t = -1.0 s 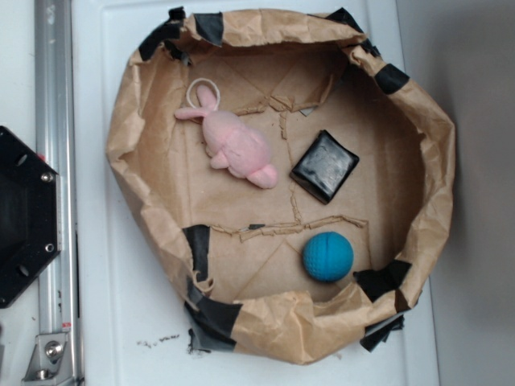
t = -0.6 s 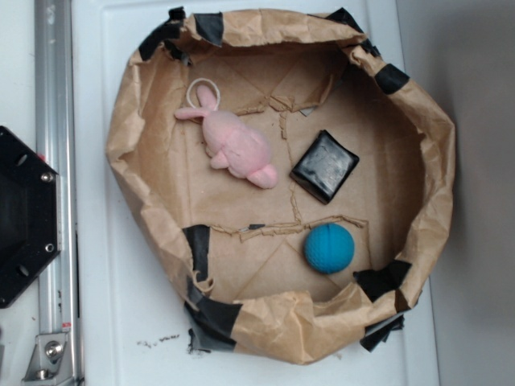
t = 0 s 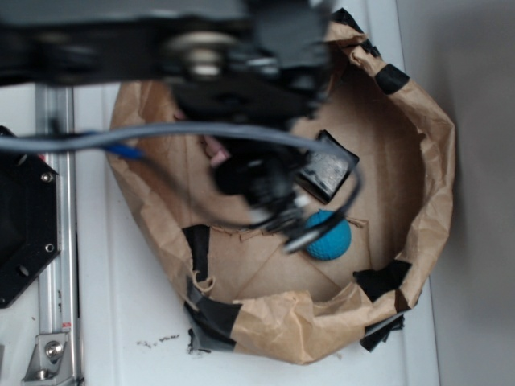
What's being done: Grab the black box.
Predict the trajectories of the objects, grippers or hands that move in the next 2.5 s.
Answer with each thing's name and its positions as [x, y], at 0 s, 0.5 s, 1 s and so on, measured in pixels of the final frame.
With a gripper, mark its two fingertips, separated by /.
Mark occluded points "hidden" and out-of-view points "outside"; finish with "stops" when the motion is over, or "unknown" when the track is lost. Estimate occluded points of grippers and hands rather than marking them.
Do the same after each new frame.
blue ball: [326, 235] [326, 238] [328, 240] [341, 226] [340, 226] [284, 262]
robot gripper: [256, 201]/[266, 88] [306, 204]/[315, 109] [319, 205]/[330, 122] [339, 188]/[341, 134] [344, 183]/[338, 127] [254, 183]/[259, 114]

